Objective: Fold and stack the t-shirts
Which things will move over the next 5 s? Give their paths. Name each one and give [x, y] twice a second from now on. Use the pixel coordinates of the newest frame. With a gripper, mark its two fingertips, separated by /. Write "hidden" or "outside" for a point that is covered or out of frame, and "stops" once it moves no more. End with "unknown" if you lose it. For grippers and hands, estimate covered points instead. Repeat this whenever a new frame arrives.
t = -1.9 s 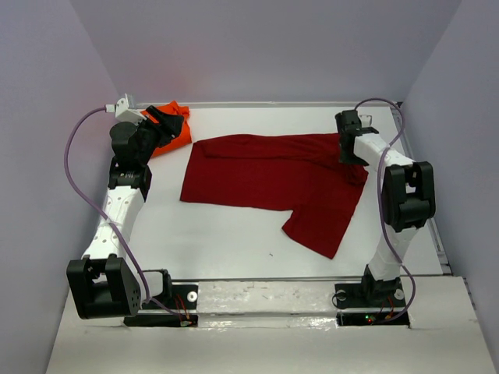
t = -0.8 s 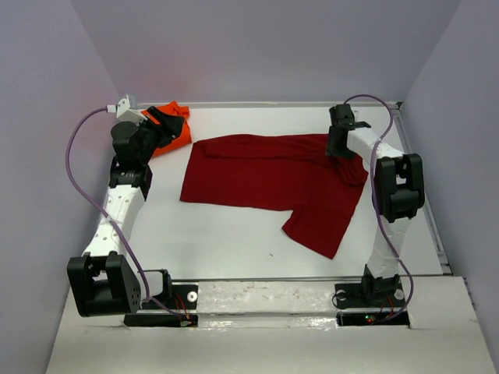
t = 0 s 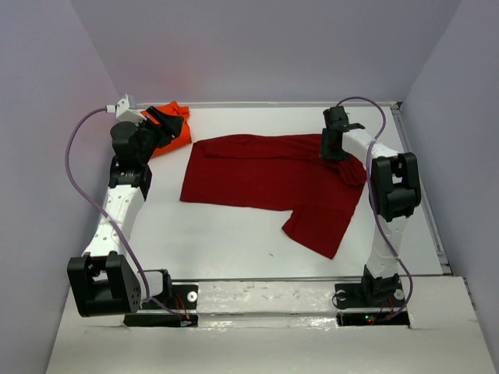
dark red t-shirt: [284, 181] [284, 181] [284, 181] [284, 181] [284, 181] [283, 182] [283, 182] [283, 182] [293, 183] [296, 184] [297, 184]
robot's left gripper: [170, 124]/[182, 117] [170, 124]/[182, 117] [170, 124]/[182, 117] [170, 124]/[182, 117] [170, 124]/[182, 117] [170, 124]/[182, 117] [173, 128]/[184, 121] [173, 127]/[184, 120] [172, 127]/[184, 120] [189, 135]/[199, 127] [224, 137]/[234, 132]
robot's right gripper: [326, 158]/[338, 159] [323, 162]/[334, 163] [325, 162]/[332, 162] [329, 162]/[329, 162] [320, 175]/[320, 175] [306, 181]/[320, 181] [290, 150]/[304, 150] [284, 148]/[297, 149] [295, 152]/[308, 153] [300, 156]/[313, 157] [287, 159]/[299, 161]

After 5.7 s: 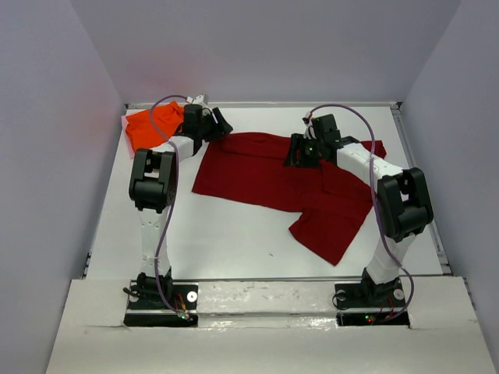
robot's left gripper: [221, 132]/[232, 128] [224, 138]/[234, 134] [229, 136]/[229, 136] [227, 134]/[227, 133] [230, 133]/[234, 132] [229, 141]/[234, 139] [217, 151]/[222, 149] [218, 144]/[223, 142] [221, 145]/[226, 143] [224, 146]/[224, 146] [219, 136]/[219, 136]
robot's right gripper: [282, 164]/[294, 166] [282, 166]/[293, 167] [279, 169]/[290, 170] [278, 172]/[289, 173] [278, 172]/[289, 174] stops

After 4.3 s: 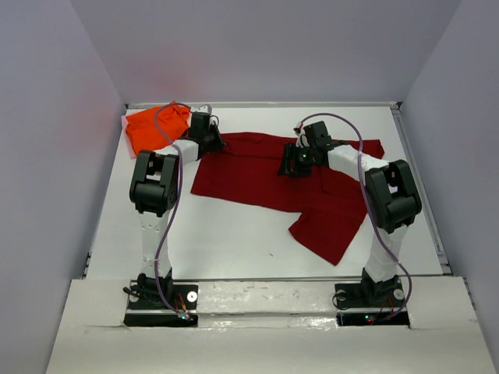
dark red t-shirt: [296, 184] [296, 184] [296, 184] [296, 185] [294, 186] [285, 192] [281, 194] stops
robot's left gripper: [224, 144]/[224, 144] [220, 144]/[220, 144] [218, 141]/[218, 141] [233, 155]/[233, 155] [223, 161]/[223, 161] [193, 141]/[193, 141] [195, 153]/[195, 153] [195, 152]/[195, 152] [197, 149]/[197, 149] stops
robot's right gripper: [276, 175]/[287, 176] [276, 175]/[286, 176] [276, 175]/[286, 176] [276, 176]/[286, 178] [276, 176]/[286, 178] [276, 176]/[287, 177] [282, 174]/[293, 175] [308, 165]/[321, 168] [337, 170]/[349, 176] [356, 177]/[367, 183] [358, 184]/[367, 189]

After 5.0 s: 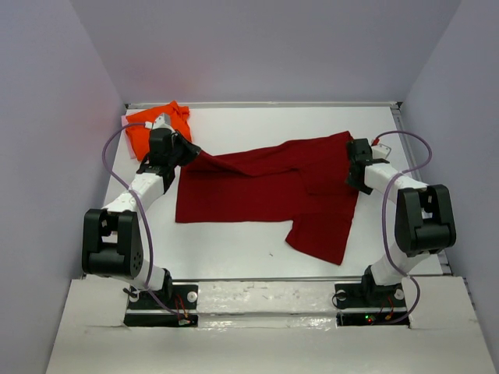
dark red t-shirt: [281, 194] [281, 194] [281, 194] [281, 194] [281, 194] [281, 194] [281, 194] [275, 188] [272, 187] stops
robot's left gripper: [199, 148]/[199, 148] [199, 148]/[199, 148] [199, 148]/[199, 148] [199, 147]/[199, 147] [200, 148]/[200, 148] [200, 149]/[200, 149] [200, 148]/[200, 148] [195, 132]/[195, 132] [189, 121]/[189, 121] [191, 125]/[191, 125] [172, 130]/[172, 130]
robot's right gripper: [358, 184]/[367, 189] [357, 188]/[362, 191] [358, 189]/[358, 189] [355, 184]/[360, 186] [355, 180]/[368, 188] [353, 181]/[362, 186] [356, 182]/[356, 182] [353, 151]/[353, 151] [341, 134]/[341, 134] [339, 114]/[339, 114] [346, 123]/[346, 123]

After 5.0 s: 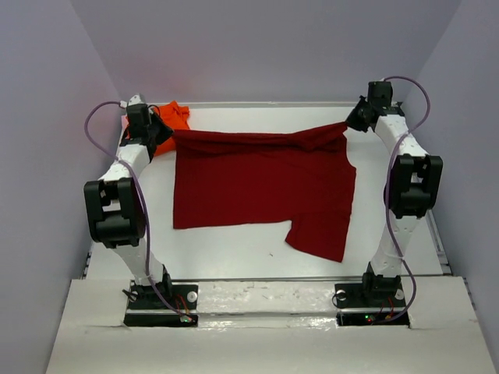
robot's left gripper: [172, 130]/[172, 130] [177, 145]/[177, 145] [182, 125]/[182, 125] [185, 112]/[185, 112] [186, 110]/[186, 110] [188, 139]/[188, 139] [173, 134]/[173, 134] [176, 152]/[176, 152] [171, 179]/[180, 167] [156, 146]/[166, 135] [166, 147]/[174, 137]
robot's right gripper: [346, 123]/[346, 123] [347, 135]/[347, 135] [345, 124]/[345, 124] [335, 125]/[335, 125] [333, 123]/[333, 123] [333, 129]/[333, 129] [337, 128]/[337, 128] [340, 145]/[340, 145] [342, 147]/[342, 147] [339, 165]/[339, 165] [341, 169]/[341, 169]

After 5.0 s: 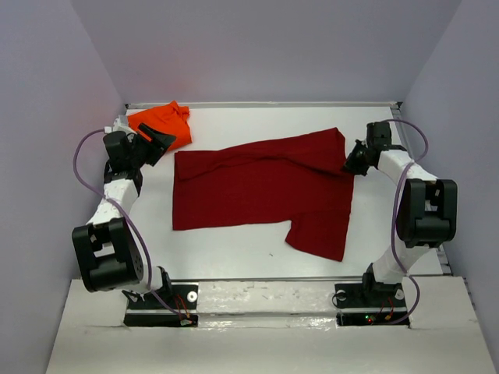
dark red t-shirt: [274, 192] [274, 193] [274, 193] [274, 193] [274, 193] [274, 193] [274, 194] [278, 193] [283, 192] [286, 191] [287, 190]
robot's left gripper: [166, 147]/[174, 137] [166, 146]/[174, 135] [166, 146]/[174, 136] [186, 152]/[194, 142] [207, 155]/[215, 145] [200, 158]/[210, 150] [205, 162]/[215, 154] [202, 160]/[213, 153] [199, 157]/[211, 150] [199, 156]/[211, 149] [198, 147]/[211, 141]
robot's right gripper: [341, 169]/[341, 169] [339, 180]/[339, 180] [331, 157]/[346, 168] [313, 146]/[326, 156] [310, 144]/[322, 154] [314, 144]/[327, 154] [331, 130]/[343, 141] [316, 134]/[328, 142] [302, 145]/[317, 150] [319, 148]/[337, 151] [326, 139]/[345, 143]

